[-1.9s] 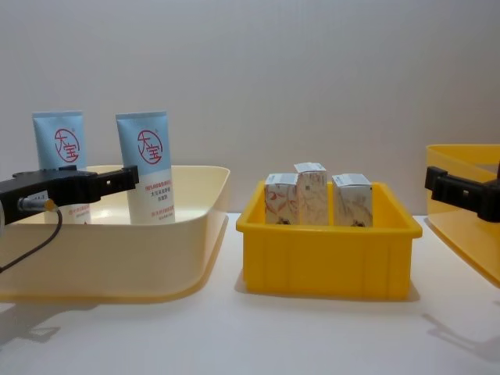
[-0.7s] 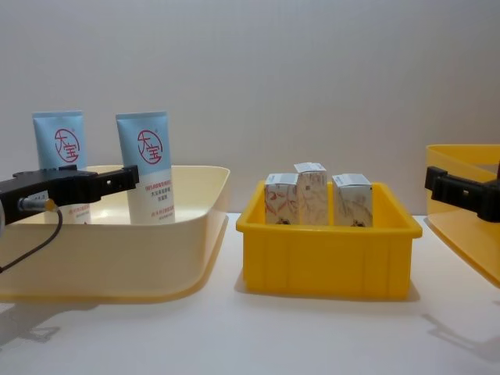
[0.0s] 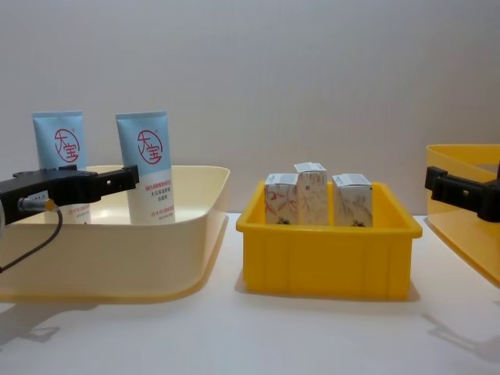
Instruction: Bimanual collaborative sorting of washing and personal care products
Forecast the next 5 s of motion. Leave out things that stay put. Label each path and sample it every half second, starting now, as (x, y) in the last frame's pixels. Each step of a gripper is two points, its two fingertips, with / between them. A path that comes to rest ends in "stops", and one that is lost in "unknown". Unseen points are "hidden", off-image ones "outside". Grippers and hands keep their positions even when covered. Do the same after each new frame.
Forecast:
left gripper: (134, 175)/(73, 173) (134, 175)/(73, 173) (134, 175)/(73, 173) (134, 175)/(73, 173) (135, 174)/(74, 171) (142, 173)/(82, 171) (153, 173)/(94, 171) (165, 172)/(107, 170) (172, 174)/(116, 172) (179, 175)/(124, 175) (181, 176)/(133, 176)

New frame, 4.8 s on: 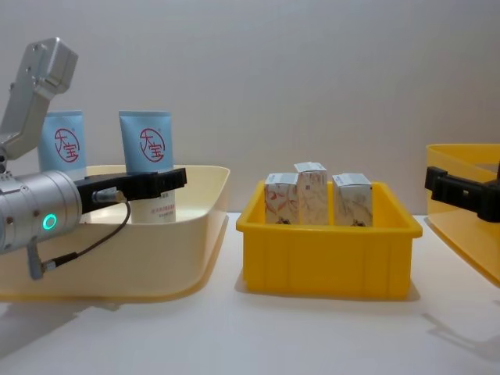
blue and white facial cleanser tube: (151, 183) (152, 182) (152, 180) (147, 138) (159, 94) (215, 80) (274, 69) (327, 71) (348, 73) (354, 74) (356, 74)
left gripper: (183, 177)/(130, 176) (178, 176)/(138, 175) (173, 175)/(147, 175) (167, 131)/(142, 133) (180, 84)/(153, 89) (237, 72)/(205, 78) (298, 63)/(260, 69) (353, 63)/(313, 69) (375, 63)/(335, 70) (381, 63)/(342, 70) (384, 63)/(344, 70)
right gripper: (430, 178)/(498, 171) (430, 178)/(498, 171) (430, 178)/(498, 171) (430, 178)/(498, 171) (430, 178)/(498, 171) (430, 178)/(498, 171) (430, 178)/(498, 171) (425, 174)/(494, 167) (419, 158)/(484, 152) (403, 139)/(462, 136) (361, 127)/(419, 129)

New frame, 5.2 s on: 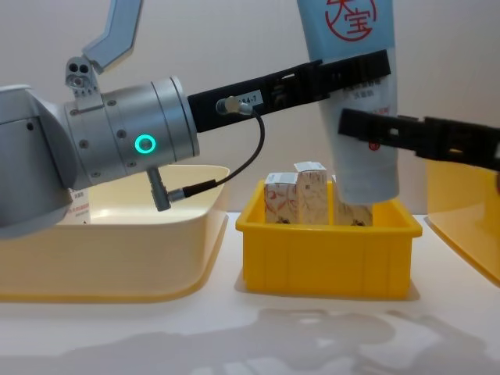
blue and white facial cleanser tube: (356, 74) (355, 75) (354, 77) (356, 77) (364, 76) (371, 75) (432, 61) (486, 48) hidden hidden hidden
left gripper: (384, 63)/(345, 70) (383, 63)/(344, 70) (383, 63)/(344, 70) (385, 62)/(340, 70) (393, 60)/(330, 71) (402, 59)/(320, 72) stops
right gripper: (344, 123)/(402, 127) (322, 134)/(370, 136) (300, 145)/(339, 145) (291, 151)/(323, 150) (298, 149)/(331, 149) (306, 147)/(338, 147) (365, 132)/(398, 133) (439, 111)/(471, 113) outside outside outside

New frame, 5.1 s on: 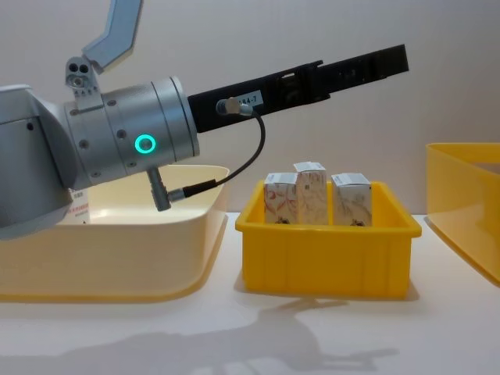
left gripper: (403, 59)/(318, 71) (403, 59)/(318, 71) (403, 59)/(318, 71) (403, 59)/(318, 71) (393, 79)/(315, 88) (362, 121)/(300, 118) (322, 147)/(261, 135) (281, 168)/(217, 147) (244, 184)/(178, 157) (228, 184)/(159, 155) (221, 184)/(152, 154)
right gripper: outside outside outside outside (498, 122)/(498, 121) (480, 140)/(498, 137) (461, 155)/(498, 150) (443, 168)/(498, 162) (428, 179)/(498, 171) (426, 180)/(497, 173) (407, 179)/(477, 172)

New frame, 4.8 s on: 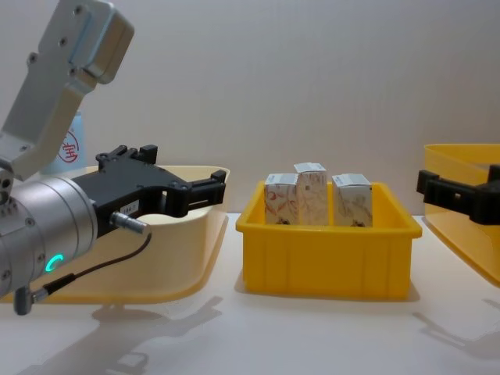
small white patterned carton: (352, 216) (352, 216) (352, 216) (352, 216) (352, 216) (352, 216) (348, 217) (343, 217) (347, 199) (376, 138) (435, 70)
right gripper: (421, 182)/(492, 174) (386, 175)/(453, 168) (354, 168)/(417, 158) (334, 172)/(395, 159) (323, 189)/(383, 176) (315, 206)/(374, 192) (317, 210)/(365, 200) (323, 208)/(358, 202) (330, 189)/(360, 184) (359, 127)/(389, 123) (419, 56)/(449, 54)

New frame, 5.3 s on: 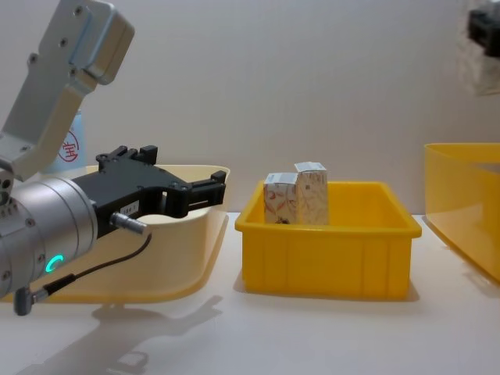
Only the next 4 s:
right gripper: (472, 24)/(498, 23) outside outside (498, 159)/(498, 156) (495, 147)/(498, 144) (490, 132)/(498, 129) (486, 112)/(498, 111) (476, 112)/(498, 111) (452, 147)/(498, 144)

